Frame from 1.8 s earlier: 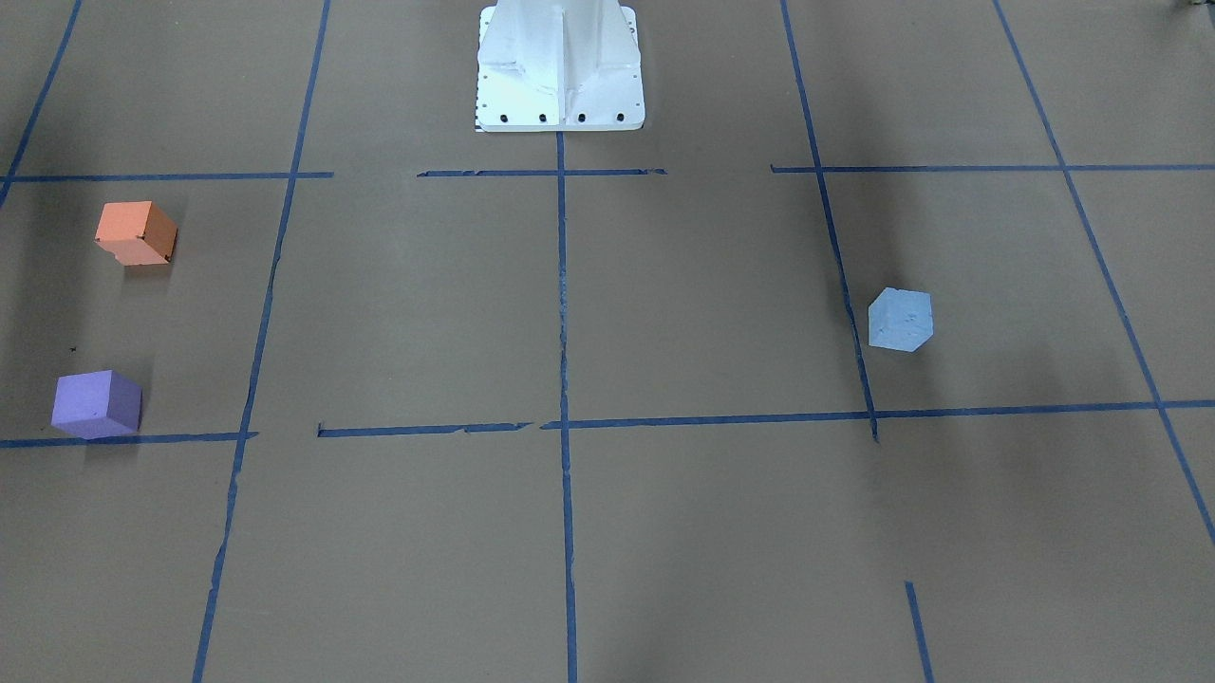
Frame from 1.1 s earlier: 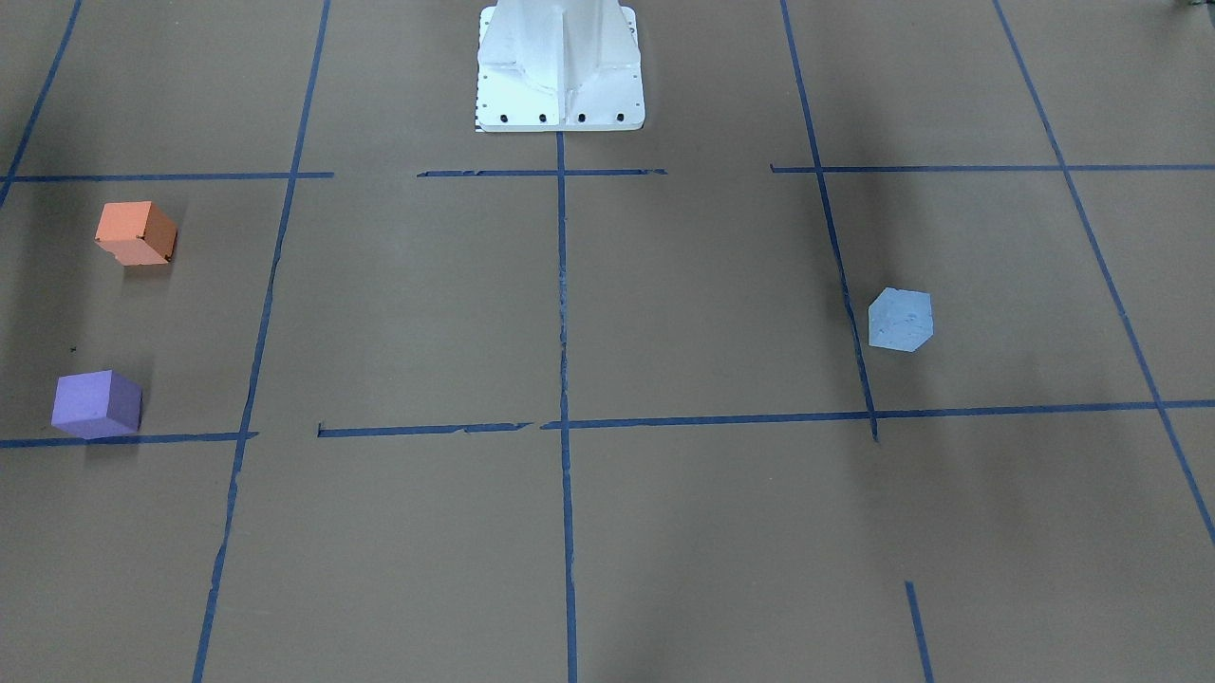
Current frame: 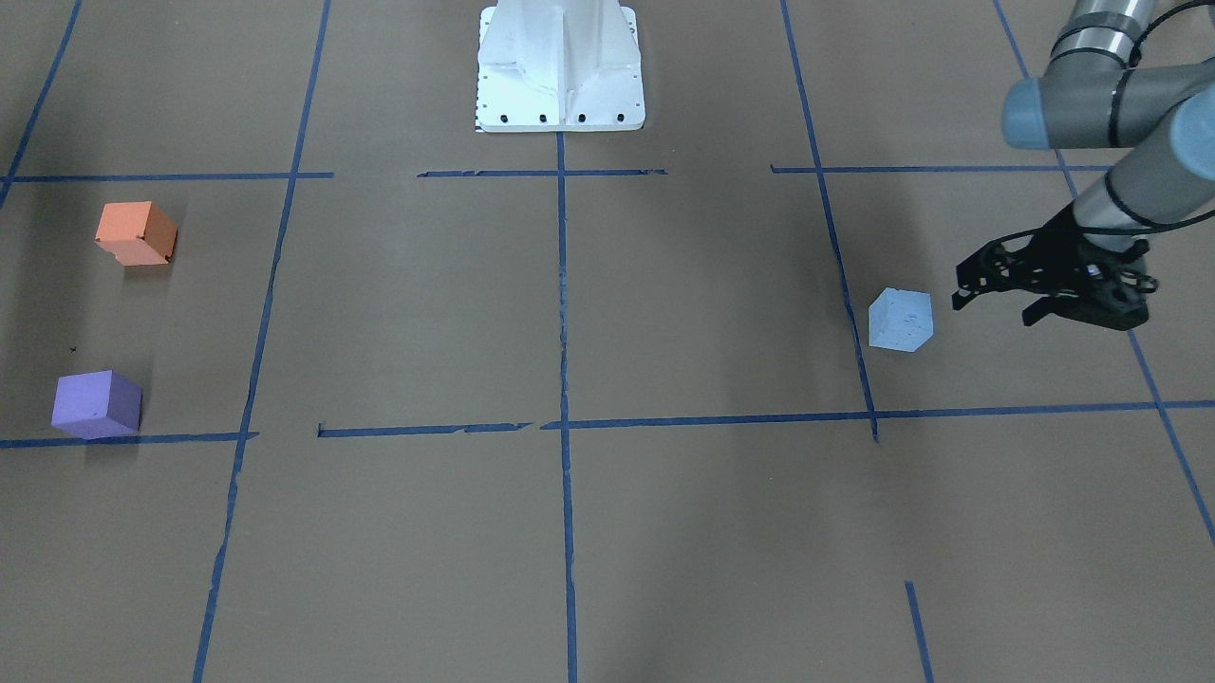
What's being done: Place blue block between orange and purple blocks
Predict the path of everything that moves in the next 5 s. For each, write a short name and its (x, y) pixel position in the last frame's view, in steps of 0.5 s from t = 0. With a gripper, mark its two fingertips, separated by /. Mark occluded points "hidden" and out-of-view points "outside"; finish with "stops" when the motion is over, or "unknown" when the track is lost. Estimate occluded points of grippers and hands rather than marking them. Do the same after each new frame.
light blue block: (900, 319) (900, 319) (900, 319) (900, 319) (887, 324) (874, 329) (811, 325) (697, 310) (639, 307) (580, 304) (566, 304)
robot's left gripper: (1027, 322)/(962, 306) (929, 326)/(865, 316) (929, 325)/(865, 315) (935, 322)/(872, 313) (922, 319)/(860, 310) (907, 322)/(852, 314) (835, 329)/(795, 324) (661, 298)/(621, 297) (583, 296)/(543, 298) (613, 298)/(544, 300) (854, 304)/(776, 303)

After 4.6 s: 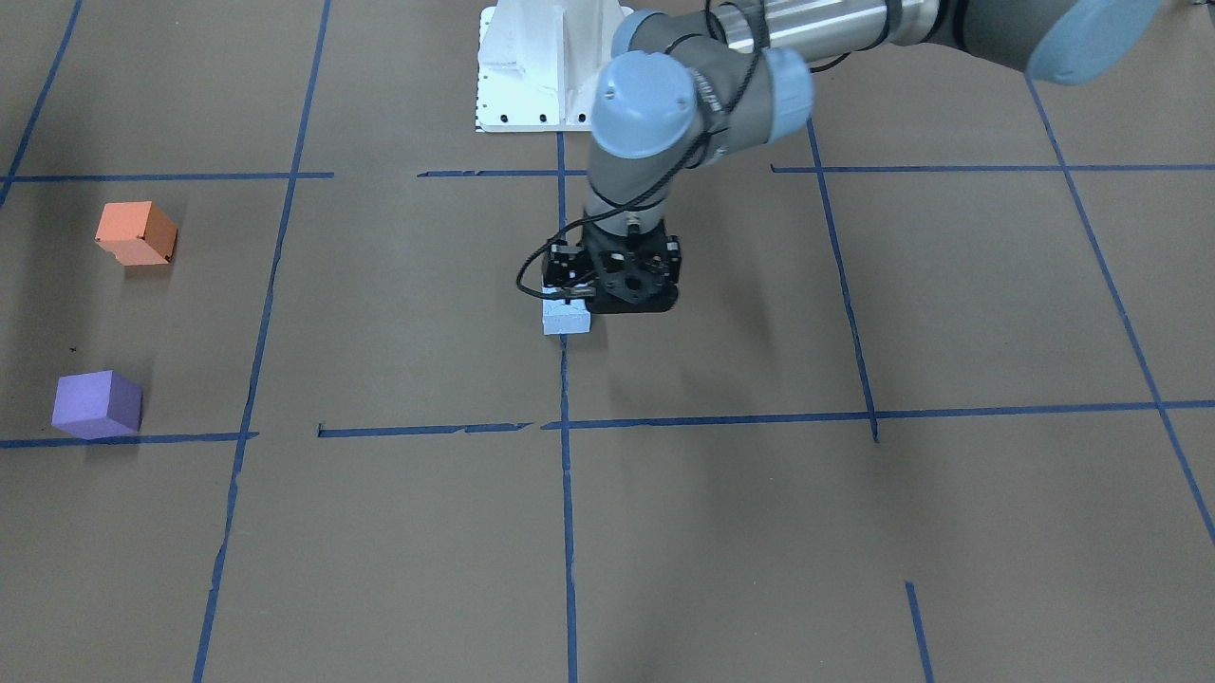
light blue block: (566, 304) (566, 304) (566, 304) (566, 304) (566, 304) (566, 304) (528, 305) (435, 307) (342, 309) (260, 310) (202, 307)
robot's left gripper: (645, 299)/(573, 301) (928, 304)/(848, 303) outside/(1130, 271) outside outside stops
robot's right gripper: outside outside (224, 265)/(138, 281) (475, 265)/(397, 271) (601, 306)/(529, 308) (612, 315)/(543, 316) (601, 318)/(536, 318) (585, 324)/(539, 323) (455, 326)/(409, 328) (239, 311)/(189, 314) (161, 294)/(113, 294)

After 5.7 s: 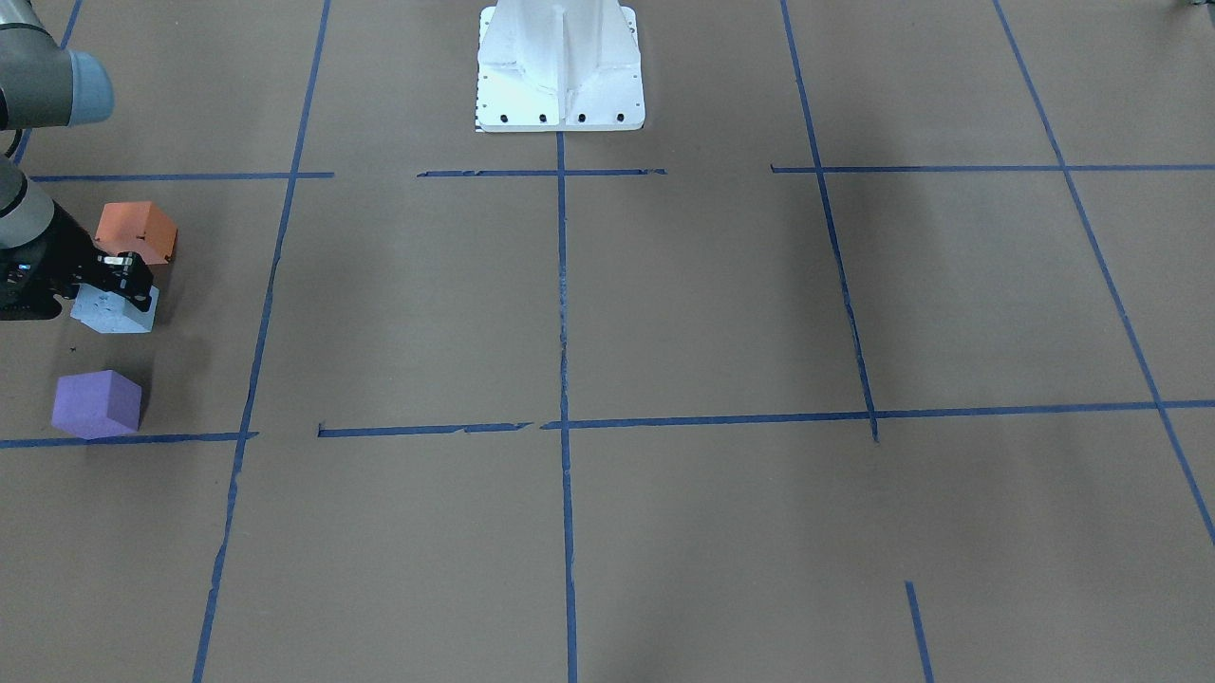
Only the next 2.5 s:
robot's right gripper: (147, 312)/(103, 311) (148, 309)/(81, 310) (2, 292)/outside outside outside outside

